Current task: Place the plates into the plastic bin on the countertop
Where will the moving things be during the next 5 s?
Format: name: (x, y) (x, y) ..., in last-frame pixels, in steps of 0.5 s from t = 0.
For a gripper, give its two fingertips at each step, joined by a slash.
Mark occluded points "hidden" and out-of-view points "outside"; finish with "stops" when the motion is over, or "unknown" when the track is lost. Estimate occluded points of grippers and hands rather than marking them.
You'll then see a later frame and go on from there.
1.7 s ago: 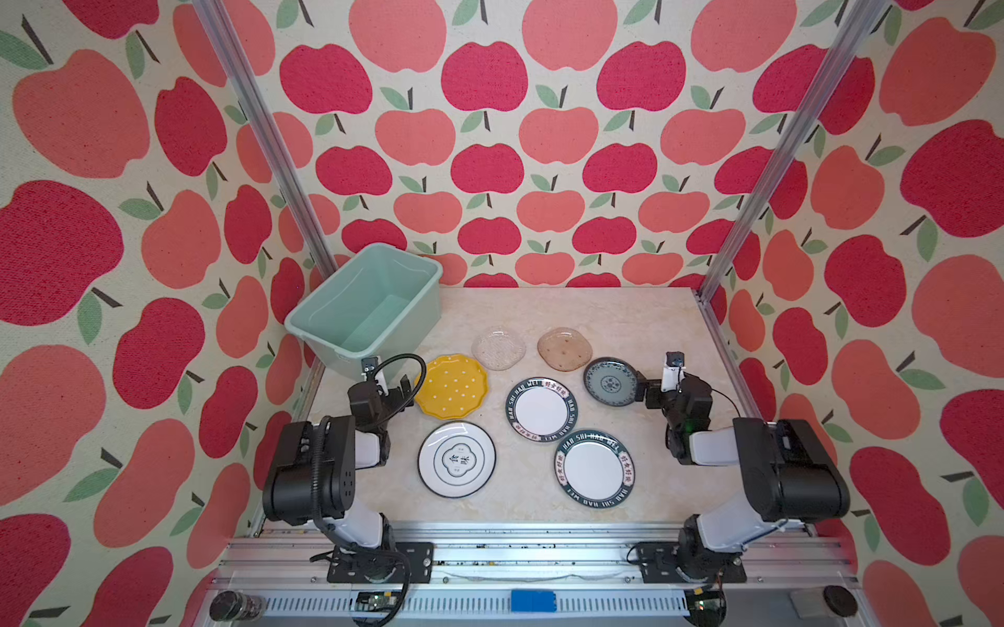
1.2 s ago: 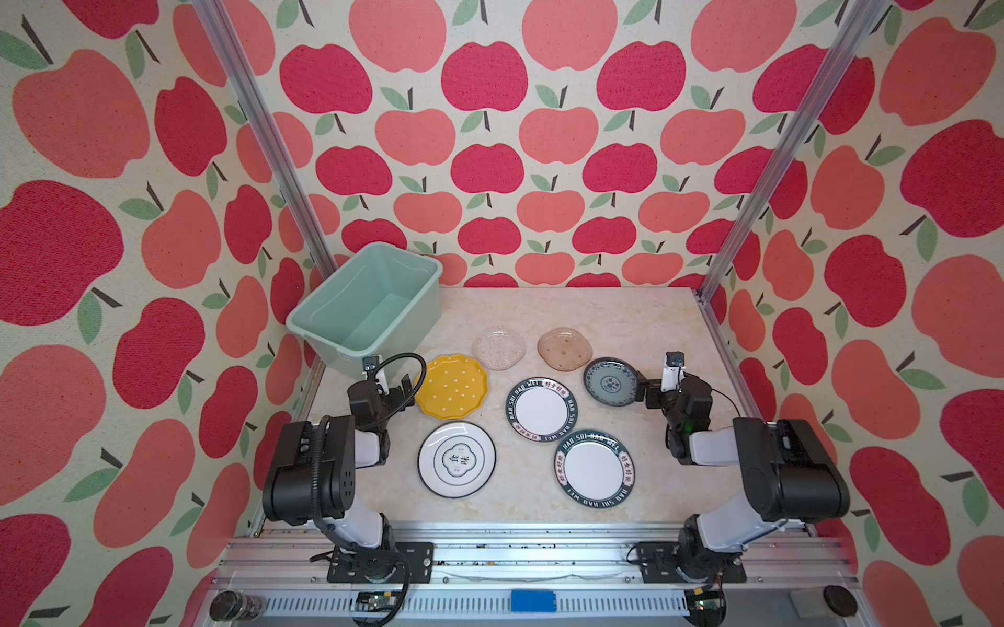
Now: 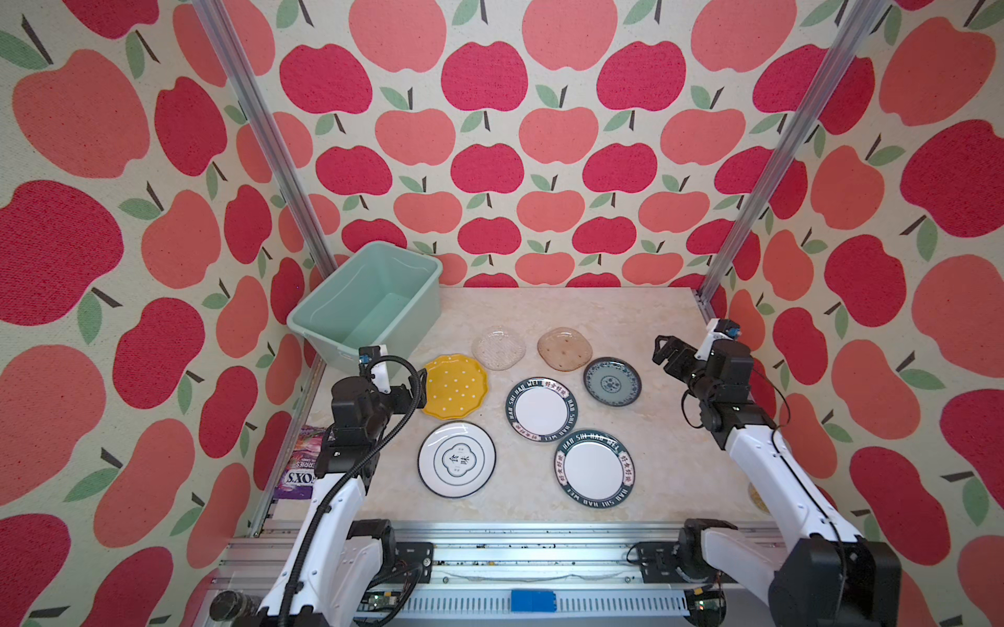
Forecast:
left gripper: (424, 370)/(391, 370) (402, 351)/(373, 350) (383, 348)/(359, 338) (356, 366)/(348, 339) (329, 372)/(337, 337) (325, 359)/(336, 325) (329, 343)/(342, 313) (362, 330)/(361, 309) (386, 328)/(369, 307) stops
right gripper: (654, 359)/(659, 337) (568, 359)/(570, 334) (501, 366)/(502, 340) (477, 380)/(478, 355) (475, 383)/(477, 359) stops

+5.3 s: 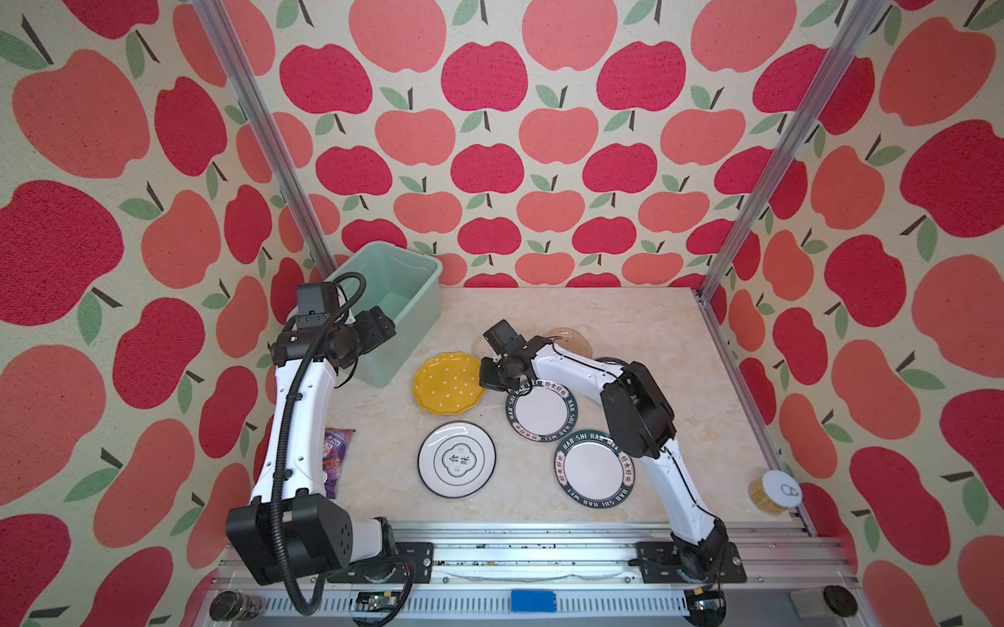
left gripper: (394, 329)/(380, 309) (408, 344)/(396, 322) (423, 358)/(412, 336) (438, 373)/(428, 350) (433, 383)/(425, 360) (429, 393)/(421, 371) (426, 401)/(417, 377) stops

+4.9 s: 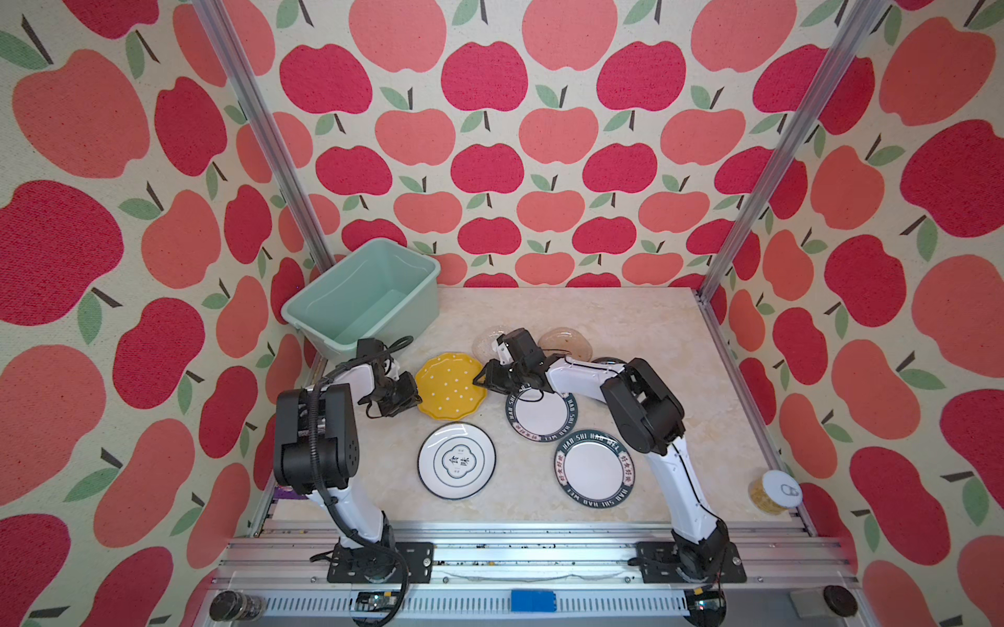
green plastic bin: (364, 309) (364, 309) (364, 309) (364, 309) (364, 309) (364, 309) (361, 309) (351, 315) (356, 325) (374, 337) (389, 341)
yellow dotted plate: (452, 384) (450, 381) (447, 371) (453, 365) (471, 354) (488, 342) (494, 338) (497, 341) (502, 340) (509, 335) (518, 335)
left gripper: (420, 400)/(413, 376) (422, 398)/(413, 375) (428, 389)/(416, 368) (428, 356)/(430, 342) (413, 343)/(413, 327) (398, 330)/(396, 313) (397, 324)/(393, 309) (402, 324)/(396, 311) (419, 327)/(412, 313) (439, 334)/(426, 325) (455, 340)/(442, 332)
right gripper: (474, 382)/(482, 370) (469, 379)/(475, 371) (467, 365)/(472, 359) (474, 359)/(479, 353) (492, 348)/(496, 342) (509, 338)/(514, 331) (516, 334)/(520, 327) (519, 336)/(523, 330) (526, 335)/(531, 329) (531, 332)/(536, 326) (540, 331)/(545, 325)

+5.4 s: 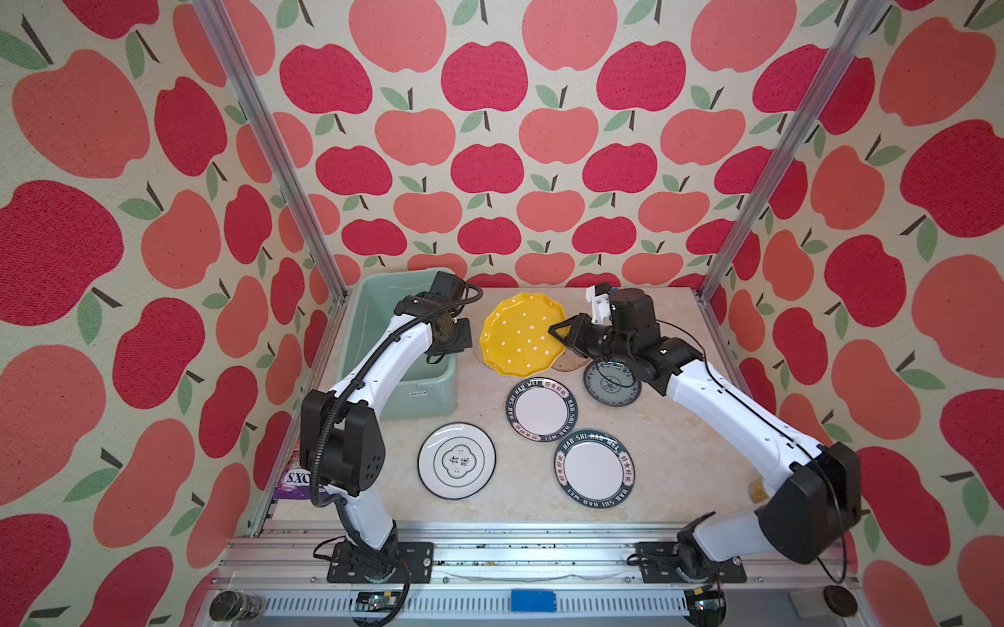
green plastic bin: (400, 343) (417, 347) stops
yellow dotted plate: (524, 334) (536, 330) (521, 315) (476, 301) (443, 302) (431, 301) (428, 301) (430, 303) (430, 309) (424, 320) (422, 329)
left gripper: (467, 345)/(453, 337) (482, 345)/(471, 332) (451, 334)/(443, 312) (401, 329)/(385, 309) (402, 332)/(376, 319) (405, 326)/(404, 311) (414, 329)/(414, 319) (417, 331)/(417, 323) (416, 336)/(416, 329) (411, 346)/(410, 337) (412, 351)/(410, 342)
right gripper: (547, 331)/(552, 324) (560, 328)/(564, 321) (545, 310)/(550, 303) (499, 294)/(504, 286) (467, 296)/(472, 288) (456, 296)/(462, 288) (454, 298)/(460, 290) (453, 300)/(455, 288) (478, 293)/(471, 277) (509, 293)/(497, 274) (523, 297)/(512, 278)

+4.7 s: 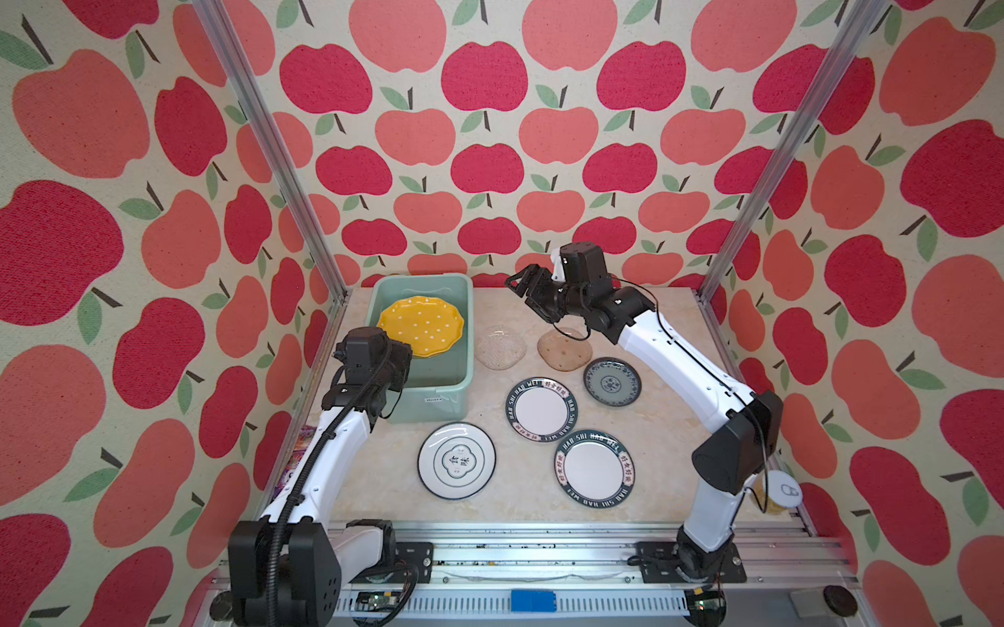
yellow dotted plate: (420, 326) (423, 331) (425, 336) (423, 344) (420, 353) (420, 359) stops
left gripper: (409, 351)/(408, 342) (414, 351)/(411, 342) (418, 351)/(415, 342) (420, 356)/(416, 347) (420, 362)/(417, 353) (424, 371)/(420, 359) (420, 376)/(430, 348) (406, 343)/(428, 304) (442, 326)/(443, 300) (494, 423)/(502, 395) (538, 466)/(543, 444)
right gripper: (518, 298)/(507, 279) (528, 296)/(517, 278) (538, 295)/(527, 276) (542, 297)/(531, 278) (544, 299)/(533, 281) (549, 301)/(538, 282) (552, 303)/(541, 282) (557, 315)/(544, 295) (560, 365)/(549, 349) (617, 431)/(601, 415) (631, 480)/(620, 462)

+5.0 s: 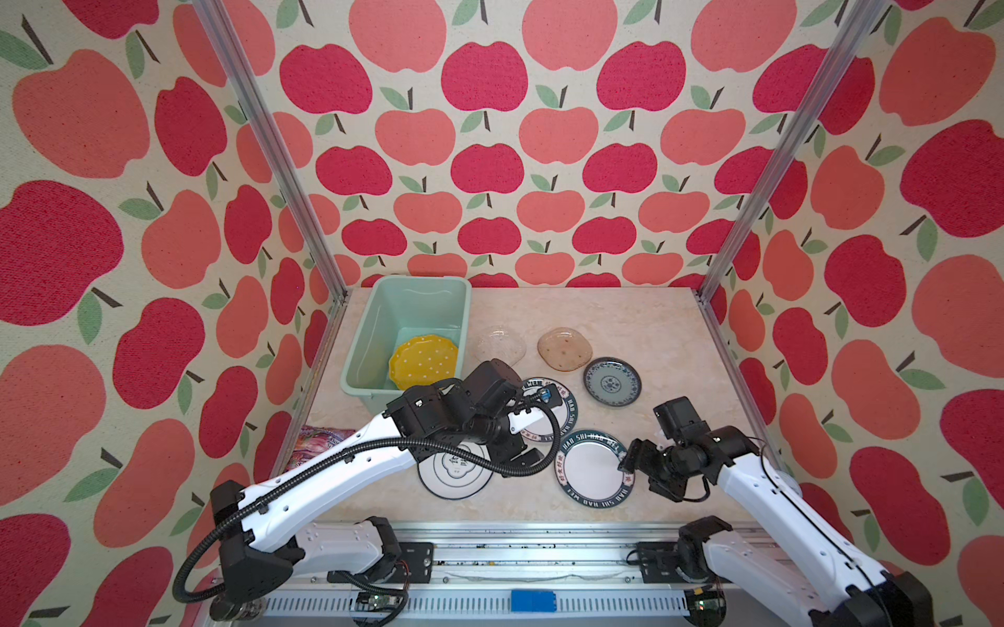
white plate with dark lettered rim: (595, 469) (595, 469) (587, 464) (587, 457) (594, 449) (584, 409) (563, 361) (546, 349) (545, 343) (490, 312) (421, 316)
left gripper: (538, 466)/(543, 444) (540, 478)/(544, 461) (549, 462)/(552, 450) (543, 448)/(549, 435) (519, 416)/(535, 397) (493, 383)/(514, 363) (487, 362)/(504, 344) (525, 355)/(527, 346) (525, 350)/(526, 343) (474, 324)/(474, 316) (411, 332)/(410, 324)
right gripper: (631, 480)/(620, 462) (621, 484)/(607, 469) (615, 483)/(609, 473) (620, 477)/(614, 469) (630, 465)/(625, 458) (623, 424)/(619, 416) (604, 378)/(600, 370) (585, 365)/(582, 359) (590, 368)/(582, 353) (598, 363)/(583, 342) (594, 358)/(572, 336)

